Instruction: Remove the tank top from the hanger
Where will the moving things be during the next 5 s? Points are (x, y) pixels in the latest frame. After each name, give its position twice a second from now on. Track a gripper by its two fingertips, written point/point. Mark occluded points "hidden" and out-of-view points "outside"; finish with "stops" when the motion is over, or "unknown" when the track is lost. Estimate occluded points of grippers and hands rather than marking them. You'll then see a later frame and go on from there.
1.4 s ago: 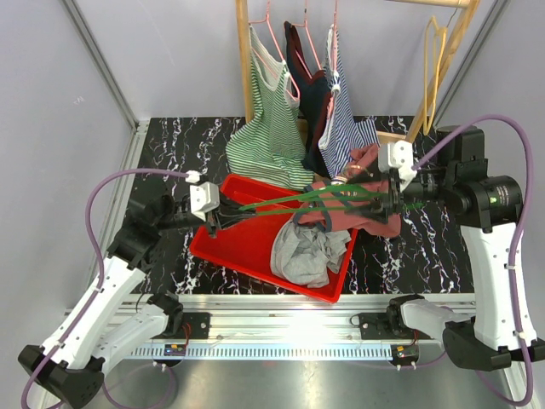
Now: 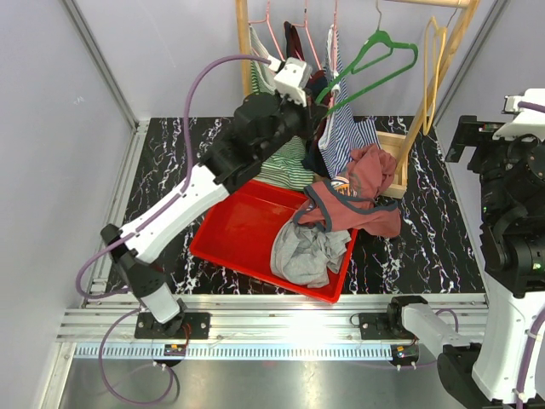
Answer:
green hanger: (370, 70) (381, 61) (387, 60) (389, 63) (390, 65) (388, 61) (390, 62) stops
rust red tank top: (354, 198) (354, 198) (354, 198) (354, 198) (354, 198) (354, 198) (353, 197) (351, 187) (353, 167) (345, 153) (344, 158)
robot's left gripper: (327, 107)/(327, 108) (351, 89)/(351, 89) (358, 98)/(358, 98) (348, 99)/(374, 104) (308, 110)/(338, 130) (251, 191)/(276, 216) (222, 199)/(250, 221) (214, 204)/(241, 226) (211, 203)/(239, 225) (206, 203)/(235, 223) (201, 201)/(231, 220)
robot's right gripper: (464, 125)/(519, 127) (463, 127)/(517, 131) (455, 132)/(507, 134) (430, 146)/(478, 139) (373, 233)/(388, 201) (375, 245)/(381, 217) (375, 214)/(377, 207) (376, 178)/(376, 178) (380, 119)/(380, 119) (373, 56)/(373, 56) (375, 57)/(375, 57)

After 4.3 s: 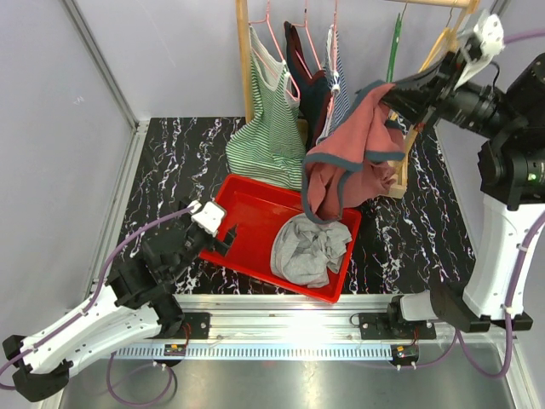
rust red tank top: (354, 157) (340, 152) (340, 172) (305, 216) (298, 239) stops
robot's left gripper: (208, 203)/(237, 224) (204, 202)/(233, 221) (197, 201)/(228, 220) (195, 201)/(226, 219) (202, 201)/(233, 219) (233, 183)/(262, 203) (282, 115)/(309, 126) (321, 84)/(344, 88) (334, 80)/(356, 82) (326, 78)/(350, 77) (323, 80)/(345, 80)
robot's right gripper: (375, 89)/(375, 89) (377, 53)/(377, 53) (351, 80)/(351, 80) (301, 161)/(301, 161) (312, 243)/(312, 243) (320, 248)/(323, 226) (344, 223)/(359, 201) (346, 220)/(364, 199) stops

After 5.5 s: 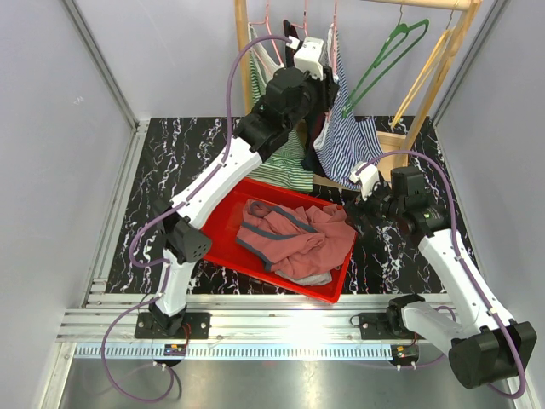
blue and white striped tank top: (346, 133) (345, 133) (344, 133) (344, 133) (345, 129) (347, 121) (348, 112) (344, 116) (335, 133) (325, 151) (319, 167)
pink wire hanger: (332, 65) (332, 65) (331, 66) (330, 66) (335, 63) (339, 58) (337, 52) (328, 63) (310, 91) (293, 120) (289, 153)
robot's left gripper: (327, 84)/(338, 87) (327, 87)/(340, 91) (329, 73)/(348, 77) (331, 79)/(345, 80) (329, 80)/(331, 80) (332, 73)/(332, 73) (331, 69)/(331, 69) (324, 70)/(324, 70) (304, 105)/(304, 105) (277, 136)/(277, 136) (261, 178)/(261, 178)
robot's right gripper: (347, 220)/(365, 200) (347, 220)/(365, 200) (348, 220)/(366, 199) (348, 219)/(367, 199) (348, 219)/(367, 199) (348, 219)/(367, 199) (349, 219)/(368, 199) (349, 219)/(368, 199) (347, 230)/(363, 206) (347, 225)/(361, 198) (345, 201)/(364, 180)

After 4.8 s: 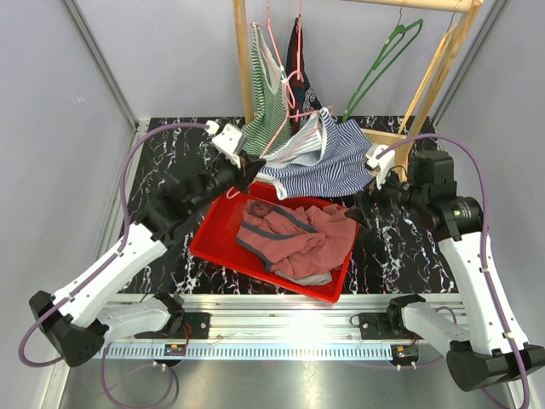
blue and white striped tank top: (320, 160) (317, 175) (322, 176) (328, 178) (332, 179) stops
pink wire hanger: (284, 135) (295, 173) (304, 177) (313, 180) (320, 183) (320, 181) (322, 176) (333, 164) (335, 155) (339, 181) (350, 194)
robot's left gripper: (265, 160)/(265, 160) (266, 195)/(266, 195) (286, 201)/(287, 201) (293, 201)/(293, 201) (291, 203)/(291, 203) (286, 203)/(286, 203) (285, 195)/(285, 195) (300, 183)/(300, 183) (304, 173)/(304, 173) (314, 190)/(314, 190) (318, 200)/(318, 200)
robot's right gripper: (346, 212)/(363, 189) (344, 198)/(363, 180) (348, 195)/(369, 183) (368, 176)/(372, 174) (391, 171)/(391, 171) (405, 172)/(405, 172) (398, 180)/(398, 180) (397, 185)/(399, 184) (381, 206)/(400, 190) (384, 206)/(395, 172) (382, 196)/(387, 173)

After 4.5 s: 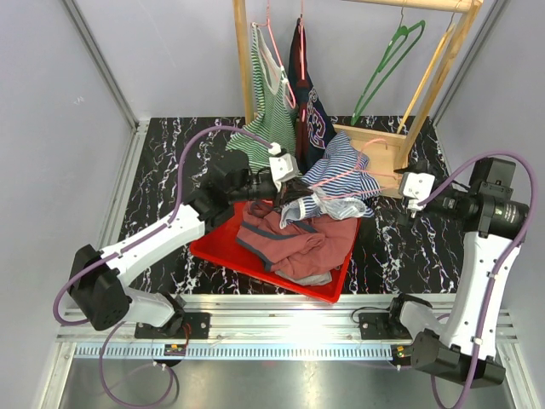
pink wire hanger: (339, 182) (351, 195) (359, 196) (367, 197) (374, 198) (361, 199) (351, 203) (346, 200) (326, 173) (329, 133) (333, 93)
robot's left gripper: (314, 191)/(314, 191) (319, 200)/(319, 200) (324, 192)/(325, 201) (306, 176)/(312, 204) (300, 176)/(307, 209) (301, 172)/(308, 206) (310, 192)/(308, 214) (304, 209)/(304, 209) (279, 202)/(279, 202) (279, 184)/(279, 184) (300, 135)/(300, 135)
robot's right gripper: (384, 205)/(394, 172) (381, 195)/(386, 174) (378, 193)/(378, 193) (402, 202)/(402, 202) (418, 199)/(418, 199) (406, 194)/(406, 194) (381, 196)/(381, 196) (372, 214)/(376, 194) (373, 204)/(392, 175) (374, 196)/(398, 178) (373, 197)/(397, 180)

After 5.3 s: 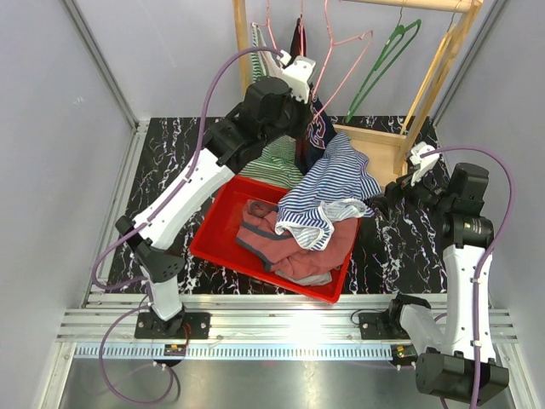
pink wire hanger: (336, 66) (353, 57) (365, 45) (361, 45) (360, 45) (352, 49) (338, 54) (338, 57) stops
robot's left gripper: (312, 116)/(312, 116) (330, 110)/(330, 110) (345, 95)/(345, 95) (343, 93)/(343, 93) (343, 94)/(343, 94) (342, 99)/(343, 99) (330, 97)/(346, 101) (314, 86)/(340, 98) (277, 165)/(298, 190) (286, 200)/(310, 207) (314, 208)/(318, 209)

